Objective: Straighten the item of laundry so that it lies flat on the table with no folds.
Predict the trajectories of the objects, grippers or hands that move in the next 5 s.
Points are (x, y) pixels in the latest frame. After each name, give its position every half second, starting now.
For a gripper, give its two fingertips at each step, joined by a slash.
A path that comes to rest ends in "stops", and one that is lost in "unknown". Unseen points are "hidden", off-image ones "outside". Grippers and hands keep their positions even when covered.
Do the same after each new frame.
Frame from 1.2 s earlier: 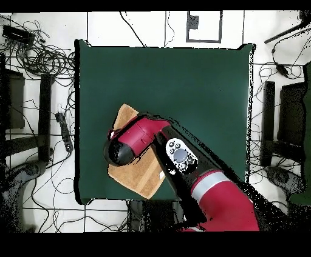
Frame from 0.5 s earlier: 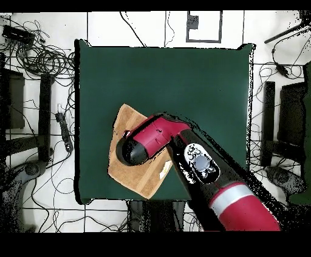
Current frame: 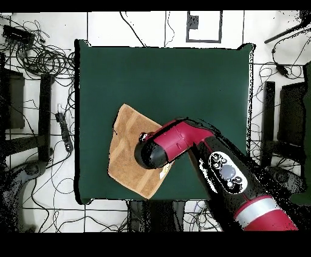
orange towel: (140, 152) (140, 152) (140, 152) (140, 152) (140, 152) (140, 152) (140, 152) (149, 152) (160, 151) (162, 151) (167, 151)
gripper: (151, 135)/(161, 137) (154, 146)/(164, 147) (152, 155)/(161, 155) (152, 155)/(161, 155) (154, 154)/(156, 154) (155, 154)/(155, 154) (155, 154)/(155, 154) (165, 155)/(165, 155) (181, 155)/(181, 155) (182, 155)/(182, 155) (184, 154)/(184, 154)

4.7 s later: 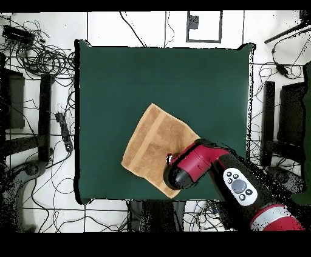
orange towel: (162, 151) (170, 151) (176, 152) stops
gripper: (182, 155)/(182, 155) (189, 154)/(189, 154) (193, 156)/(198, 155) (191, 156)/(200, 154) (187, 157)/(196, 155) (181, 161)/(189, 160) (181, 160)/(189, 159) (180, 161)/(189, 159) (182, 160)/(182, 160) (182, 160)/(182, 160) (181, 161)/(189, 159)

